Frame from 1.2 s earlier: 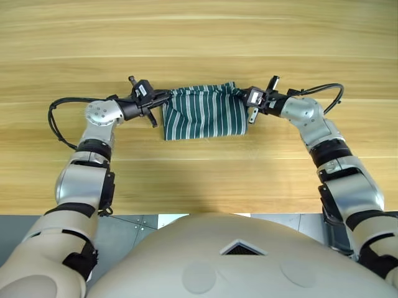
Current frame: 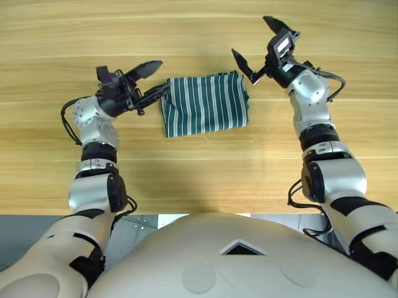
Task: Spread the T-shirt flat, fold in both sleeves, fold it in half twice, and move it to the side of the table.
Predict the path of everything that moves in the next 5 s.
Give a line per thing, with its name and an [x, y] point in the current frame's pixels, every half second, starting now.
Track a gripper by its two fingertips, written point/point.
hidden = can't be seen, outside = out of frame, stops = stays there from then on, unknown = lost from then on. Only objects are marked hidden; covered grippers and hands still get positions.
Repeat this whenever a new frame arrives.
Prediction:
green striped T-shirt: [206, 104] [206, 104] [206, 104] [203, 104] [201, 103] [215, 96] [227, 94] [238, 103] [285, 84] [324, 92] [335, 94]
left gripper: [162, 62]/[170, 84] [182, 97]/[180, 99] [184, 109]/[183, 111] [179, 103]/[178, 106] [173, 97]/[173, 100] [176, 92]/[176, 94] [180, 88]/[180, 90] [192, 89]/[192, 91] [184, 88]/[184, 90] [177, 85]/[177, 87] [164, 56]/[165, 58]
right gripper: [264, 17]/[232, 49] [213, 53]/[205, 71] [187, 86]/[187, 89] [187, 90]/[187, 92] [188, 94]/[188, 96] [209, 83]/[208, 86] [225, 79]/[224, 82] [236, 91]/[235, 94] [290, 70]/[288, 72] [330, 76]/[327, 78] [389, 30]/[386, 30]

